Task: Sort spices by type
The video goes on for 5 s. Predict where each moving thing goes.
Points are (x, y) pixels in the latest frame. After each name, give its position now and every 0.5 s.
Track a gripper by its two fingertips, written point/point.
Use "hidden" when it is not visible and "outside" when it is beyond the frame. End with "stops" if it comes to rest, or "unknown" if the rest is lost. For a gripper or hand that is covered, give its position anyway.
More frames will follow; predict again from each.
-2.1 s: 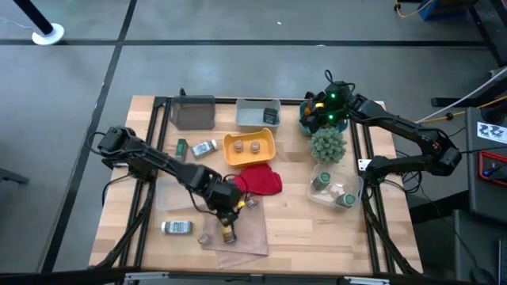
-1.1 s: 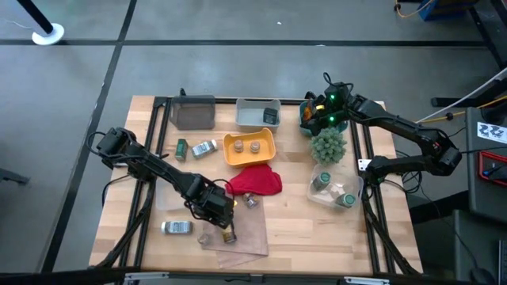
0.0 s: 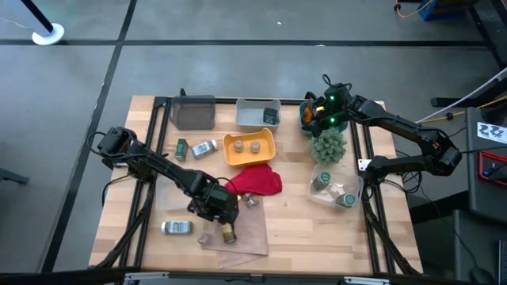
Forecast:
yellow-capped spice bottle: (227, 231) (227, 231) (230, 232) (233, 233) (257, 217) (253, 158) (219, 109) (204, 101) (193, 100) (187, 105) (184, 108)
robot's left gripper: (214, 221)/(224, 224) (220, 220)/(231, 219) (221, 222)/(233, 221) (228, 223)/(237, 223) (255, 207)/(262, 208) (256, 150)/(262, 154) (215, 105)/(225, 110) (195, 96)/(205, 99) (187, 96)/(196, 96) (180, 104)/(190, 103) (179, 106)/(189, 105)

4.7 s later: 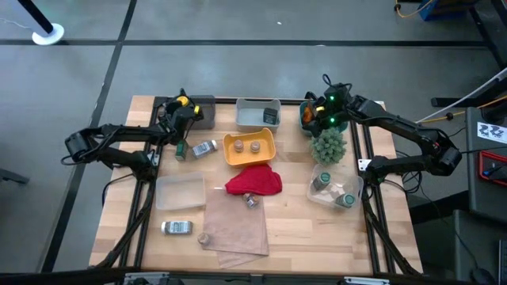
robot's left gripper: (180, 105)/(189, 104) (178, 108)/(188, 107) (176, 110)/(186, 110) (179, 111)/(191, 111) (182, 108)/(194, 109) (181, 111)/(193, 114) (176, 112)/(188, 116) (176, 109)/(188, 112) (201, 129)/(209, 136) (210, 140)/(216, 149) (210, 142)/(215, 152)

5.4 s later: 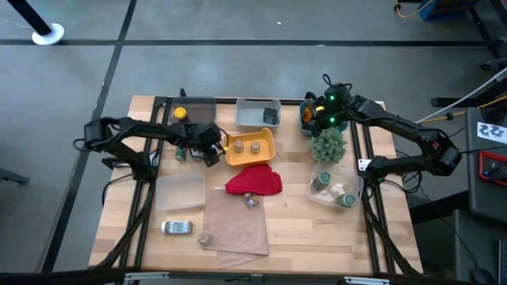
white-capped spice bottle: (204, 148) (204, 148) (203, 149) (202, 167) (200, 181) (198, 184) (200, 187) (202, 182) (205, 177) stops
clear rectangular plastic container: (181, 192) (181, 192) (181, 192) (181, 192) (181, 192) (181, 192) (181, 192) (185, 189) (190, 186) (191, 183) (192, 181)
robot's left gripper: (211, 144)/(215, 152) (213, 140)/(218, 147) (213, 142)/(218, 148) (207, 159)/(213, 165) (206, 171)/(211, 179) (203, 174)/(209, 182) (205, 177)/(211, 185) (207, 173)/(214, 180) (208, 166)/(215, 173) (210, 159)/(218, 165) (209, 160)/(219, 166)

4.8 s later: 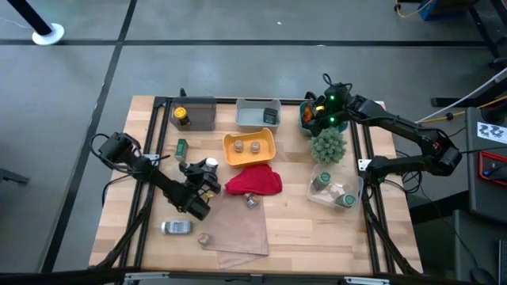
white-capped spice bottle: (207, 171) (205, 177) (203, 180) (202, 181) stops
robot's left gripper: (210, 160)/(218, 165) (210, 161)/(218, 166) (210, 165)/(217, 171) (207, 166)/(213, 174) (204, 169)/(209, 177) (205, 173)/(210, 180) (208, 174)/(212, 180) (212, 173)/(212, 173) (211, 173)/(214, 178) stops

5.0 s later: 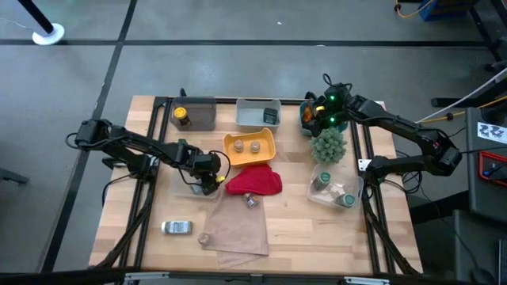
white-capped spice bottle: (201, 184) (201, 184) (202, 184) (202, 184) (203, 184) (204, 184) (203, 183) (203, 182) (204, 179) (212, 173) (224, 162)
robot's left gripper: (210, 175)/(213, 182) (210, 175)/(213, 183) (213, 174)/(215, 183) (210, 176)/(212, 184) (213, 177)/(214, 183) (215, 177)/(216, 181) (213, 175)/(215, 185) (210, 176)/(213, 186) (208, 177)/(211, 185) (215, 174)/(217, 181) (226, 157)/(229, 165)
robot's right gripper: (302, 127)/(305, 124) (302, 127)/(305, 124) (302, 127)/(305, 124) (302, 127)/(305, 124) (302, 127)/(305, 124) (302, 127)/(305, 124) (302, 127)/(305, 124) (302, 127)/(305, 124) (302, 127)/(305, 124) (295, 130)/(297, 127) (273, 140)/(274, 134)

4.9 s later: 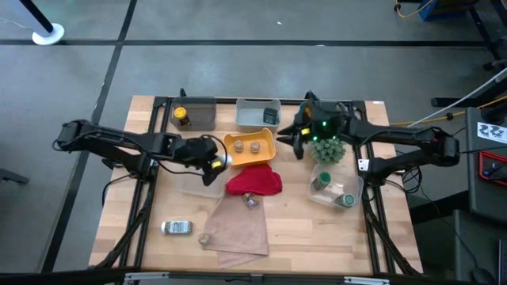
white-capped spice bottle: (221, 164) (238, 156) (238, 157) (239, 157) (243, 159) (243, 160) (237, 159) (218, 166) (204, 173) stops
robot's left gripper: (222, 161)/(225, 169) (240, 152)/(243, 161) (243, 153)/(246, 162) (245, 151)/(248, 161) (251, 153)/(253, 163) (251, 153)/(253, 162) (242, 152)/(244, 161) (208, 167)/(211, 176) (207, 171)/(210, 180) (206, 172)/(211, 182) (200, 174)/(204, 184)
robot's right gripper: (277, 138)/(278, 133) (255, 150)/(256, 144) (248, 154)/(249, 148) (248, 156)/(248, 150) (246, 161)/(246, 155) (246, 161)/(246, 155) (250, 160)/(250, 153) (257, 158)/(256, 151) stops

